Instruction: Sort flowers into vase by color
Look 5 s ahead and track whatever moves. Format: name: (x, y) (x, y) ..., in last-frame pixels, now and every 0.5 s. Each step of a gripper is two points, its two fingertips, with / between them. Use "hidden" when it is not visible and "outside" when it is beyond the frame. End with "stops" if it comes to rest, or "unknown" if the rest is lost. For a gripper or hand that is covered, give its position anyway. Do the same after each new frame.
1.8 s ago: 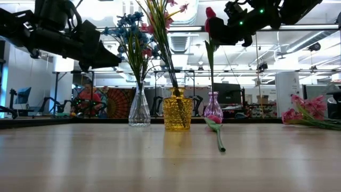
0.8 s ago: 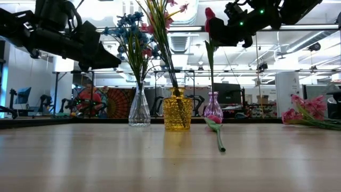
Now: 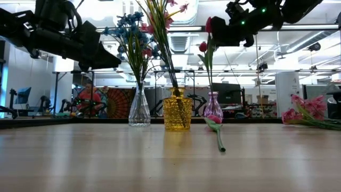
pink flower bunch: (315, 115) (315, 115) (315, 115) (315, 115) (315, 115) (315, 115) (315, 115) (312, 116) (309, 117) (306, 118) (295, 111)
robot's left gripper: (118, 66)/(121, 63) (118, 66)/(121, 63) (118, 66)/(121, 63) (115, 57)/(118, 54) (113, 52)/(116, 49) stops
robot's right gripper: (211, 43)/(216, 44) (220, 44)/(226, 46) (242, 63)/(249, 65) (300, 95)/(310, 93) (321, 105)/(338, 101) (326, 118)/outside (318, 127)/(333, 121) (321, 125)/(336, 118) (309, 128)/(319, 125) (315, 129)/(317, 129) (306, 119)/(306, 119)

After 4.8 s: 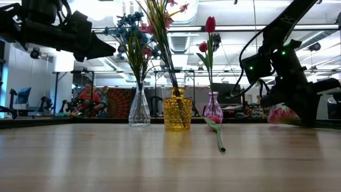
pink flower bunch: (302, 118) (286, 100) (270, 79) (257, 33) (219, 3) (199, 3) (197, 5) (194, 10) (193, 12) (192, 14) (191, 17)
robot's right gripper: (312, 126)/(312, 126) (289, 102)/(289, 102) (257, 71)/(257, 71) (237, 17)/(237, 17) outside outside outside outside outside stops

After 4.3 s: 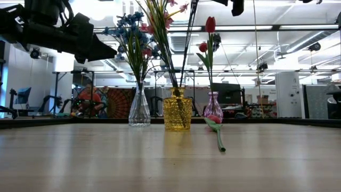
pink flower bunch: (192, 13) (191, 16) (191, 19) (190, 20) (190, 22) (190, 23) (189, 24) (189, 26) (190, 26) (191, 26) (195, 27)
robot's right gripper: outside outside outside (193, 2)/(193, 2) (192, 6)/(192, 7) (190, 11)/(190, 11) (190, 13)/(190, 13) (190, 13)/(190, 13) (190, 14)/(191, 15) (189, 13)/(193, 17) (193, 11)/(198, 16)

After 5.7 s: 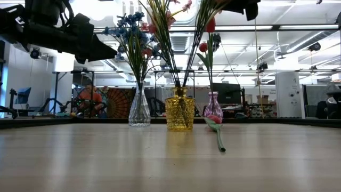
pink flower bunch: (201, 29) (202, 29) (204, 33) (205, 34) (206, 36) (207, 37) stops
robot's left gripper: (115, 56)/(117, 54) (115, 56)/(117, 54) (115, 56)/(117, 54) (115, 56)/(117, 54) (115, 56)/(117, 54) (115, 57)/(117, 54) (114, 57)/(117, 54) (113, 39)/(112, 32) (97, 22)/(90, 6) (91, 33)/(86, 13) (124, 51)/(127, 32)
robot's right gripper: outside/(212, 7) (207, 2)/(211, 11) outside/(213, 12) outside/(222, 15) outside/(226, 7) outside/(232, 2) outside outside outside outside/(304, 2) outside/(325, 7)

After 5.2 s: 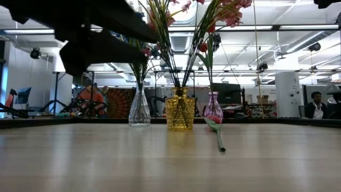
pink tulip: (216, 129) (216, 129) (216, 129) (216, 129) (214, 131) (227, 111) hidden hidden hidden hidden hidden
robot's left gripper: (145, 57)/(153, 41) (186, 74)/(204, 63) (214, 104)/(244, 103) (215, 131)/(236, 132) (216, 139)/(218, 139) (214, 109)/(214, 109) (198, 0)/(198, 0) outside outside outside outside
robot's right gripper: outside/(327, 4) outside/(324, 6) outside/(321, 10) outside/(319, 13) outside/(317, 13) outside/(336, 5) outside outside outside outside outside

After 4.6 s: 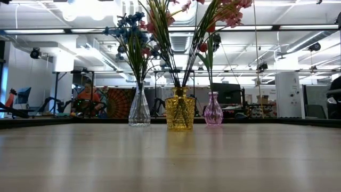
pink tulip: hidden hidden hidden hidden hidden (274, 3) (286, 6) (273, 8) (253, 13) (239, 20) (228, 26)
robot's right gripper: outside outside outside outside outside outside outside (265, 7)/(265, 7) (246, 11)/(246, 11) (231, 29)/(231, 29) (221, 28)/(221, 28)

